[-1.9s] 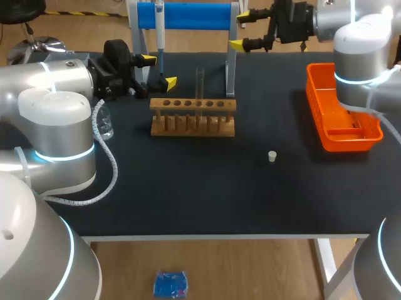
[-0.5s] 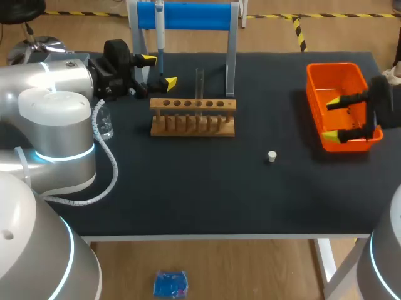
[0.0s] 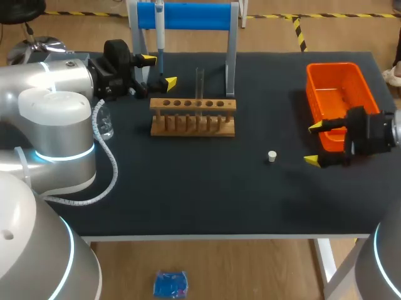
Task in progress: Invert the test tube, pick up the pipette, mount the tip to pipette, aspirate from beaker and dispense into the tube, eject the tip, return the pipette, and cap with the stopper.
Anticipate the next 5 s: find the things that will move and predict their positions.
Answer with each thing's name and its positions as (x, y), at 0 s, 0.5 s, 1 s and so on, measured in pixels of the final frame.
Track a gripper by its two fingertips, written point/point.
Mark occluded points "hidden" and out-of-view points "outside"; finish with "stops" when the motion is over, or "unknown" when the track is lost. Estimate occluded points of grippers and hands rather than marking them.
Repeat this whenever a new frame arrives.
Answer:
small white stopper: (272, 156) (272, 156) (272, 156) (272, 156) (272, 156) (272, 156) (272, 156) (271, 156) (272, 148) (273, 135) (274, 122)
robot's right gripper: (304, 158)/(307, 133) (288, 165)/(293, 142) (276, 165)/(280, 148) (271, 162)/(274, 149) (268, 162)/(272, 147) (266, 162)/(270, 147) (266, 161)/(269, 149) (266, 160)/(268, 152) (266, 158)/(267, 154) (265, 149)/(267, 144) (268, 126)/(269, 122)

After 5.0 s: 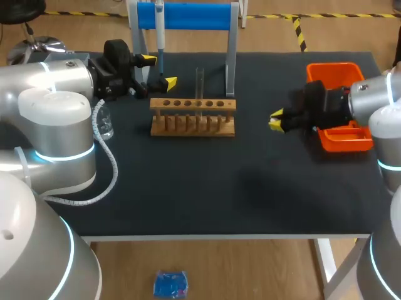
small white stopper: (274, 122) (260, 88) (239, 69) (218, 65) (211, 62) (204, 61) (202, 62) (200, 62) stops
robot's right gripper: (268, 126)/(269, 122) (258, 90)/(259, 85) (234, 72)/(235, 67) (213, 68)/(214, 63) (206, 66)/(206, 61) (200, 64)/(199, 60) (194, 62)/(195, 58) (193, 66)/(193, 62) (193, 67)/(193, 63) (194, 64)/(194, 60) (194, 69)/(194, 65)

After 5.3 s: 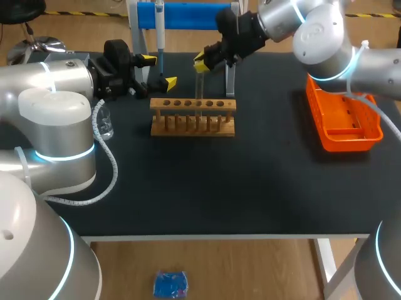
robot's right gripper: (194, 68)/(194, 64) (194, 70)/(194, 66) (195, 73)/(195, 69) (196, 79)/(197, 64) (198, 73)/(199, 53) (201, 67)/(201, 48) (203, 63)/(201, 50) (200, 58)/(200, 57) (194, 62)/(194, 61) (192, 64)/(192, 64) (193, 67)/(193, 67)

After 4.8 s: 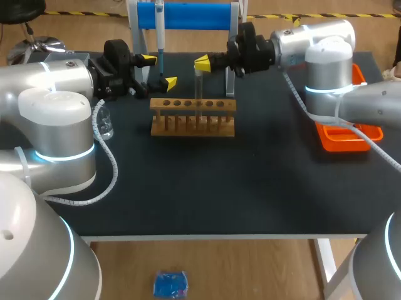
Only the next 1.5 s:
robot's right gripper: (193, 66)/(193, 65) (194, 68)/(194, 68) (195, 69)/(195, 69) (199, 59)/(197, 52)

